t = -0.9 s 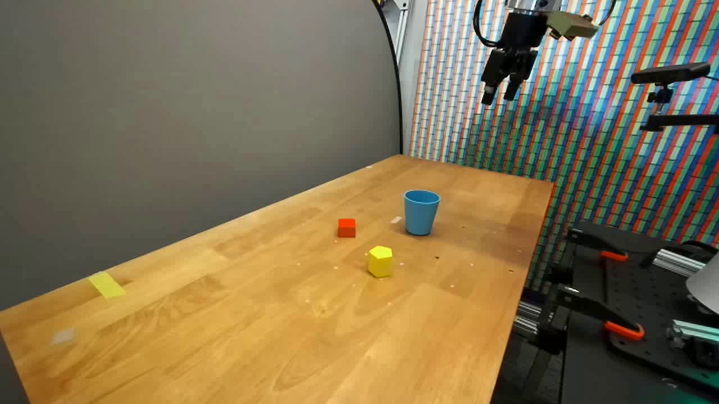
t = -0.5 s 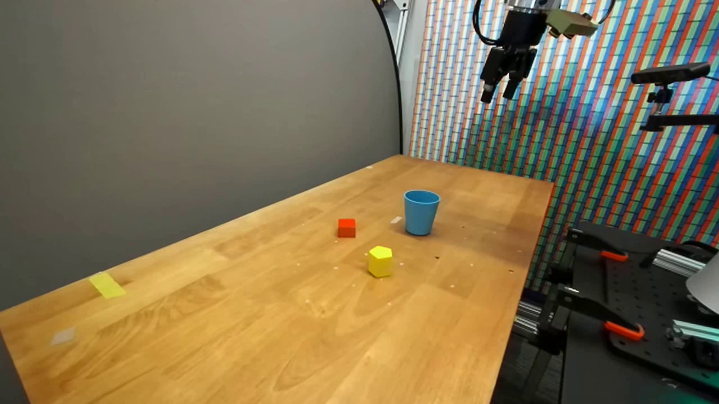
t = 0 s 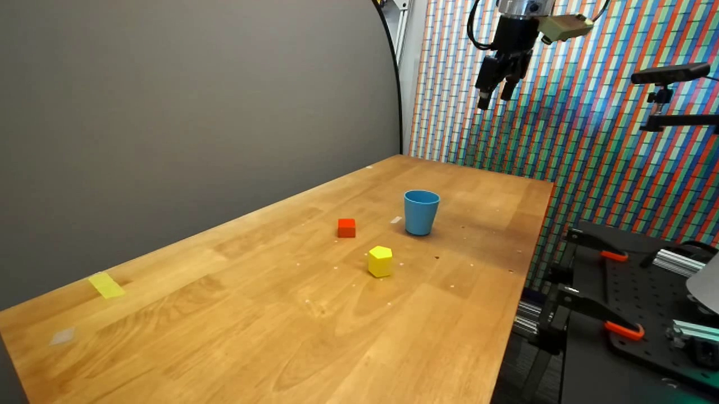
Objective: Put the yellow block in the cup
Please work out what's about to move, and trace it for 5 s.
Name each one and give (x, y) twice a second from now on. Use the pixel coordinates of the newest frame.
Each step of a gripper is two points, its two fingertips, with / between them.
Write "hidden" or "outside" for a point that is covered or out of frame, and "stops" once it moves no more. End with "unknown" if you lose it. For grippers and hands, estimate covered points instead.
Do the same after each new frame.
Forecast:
yellow block: (380, 261) (380, 261) (380, 261) (380, 261) (382, 259) (387, 253) (393, 248) (404, 194) (421, 162) (429, 171) (429, 179)
gripper: (503, 100)/(483, 109) (457, 134)/(441, 151) (414, 185)/(398, 202) (393, 224)/(376, 241) (385, 253)/(368, 273) (374, 268)/(365, 282) (384, 253)/(378, 263) (396, 189)/(388, 197) (415, 161)/(406, 168) (430, 173)/(420, 179) (426, 181)/(416, 188)

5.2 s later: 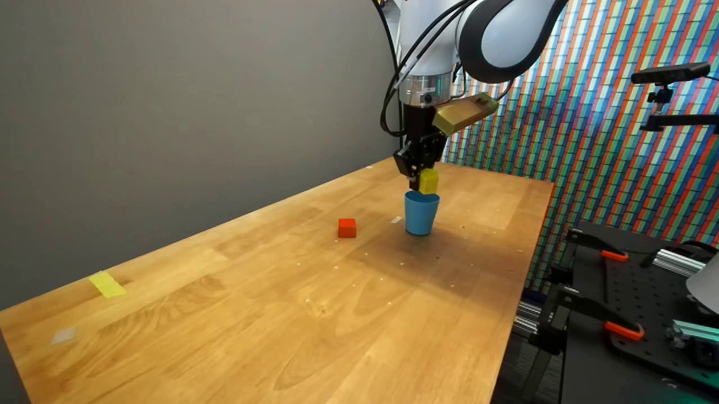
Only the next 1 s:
gripper: (424, 183)/(414, 189) (427, 174)/(406, 188) (436, 147)/(413, 163)

